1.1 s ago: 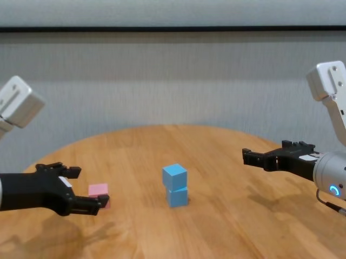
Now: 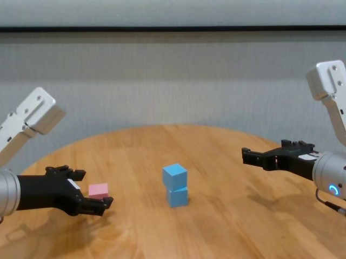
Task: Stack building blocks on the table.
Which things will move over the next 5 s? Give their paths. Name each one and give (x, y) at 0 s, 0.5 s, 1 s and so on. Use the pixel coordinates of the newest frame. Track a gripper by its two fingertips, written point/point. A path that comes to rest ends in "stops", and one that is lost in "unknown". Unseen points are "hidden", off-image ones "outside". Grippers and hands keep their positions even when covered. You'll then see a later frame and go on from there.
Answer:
pink cube block: (99, 196) (99, 196) (98, 196) (97, 195) (94, 195) (92, 190) (100, 176) (119, 153) (130, 154) (145, 149) (157, 149)
left gripper: (110, 202)/(83, 175) (111, 202)/(84, 177) (111, 202)/(84, 178) (110, 201)/(88, 181) (107, 200)/(91, 185) (106, 194)/(93, 183) (114, 180)/(101, 170) (134, 156)/(121, 147) (144, 159)/(131, 148) (159, 154)/(147, 144) (171, 153)/(159, 143)

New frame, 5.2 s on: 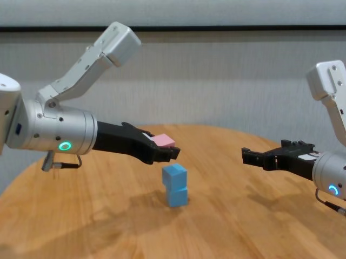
pink cube block: (162, 148) (164, 152) (170, 151) (172, 151) (173, 153) (173, 156) (173, 157) stops
left gripper: (176, 153)/(164, 143) (179, 156)/(167, 146) (184, 154)/(173, 145) (186, 155)/(174, 145) (187, 157)/(175, 148) (187, 160)/(175, 150) (187, 160)/(174, 150) (187, 162)/(173, 151) (182, 157)/(165, 145) (168, 143)/(146, 130) (153, 130)/(128, 115)

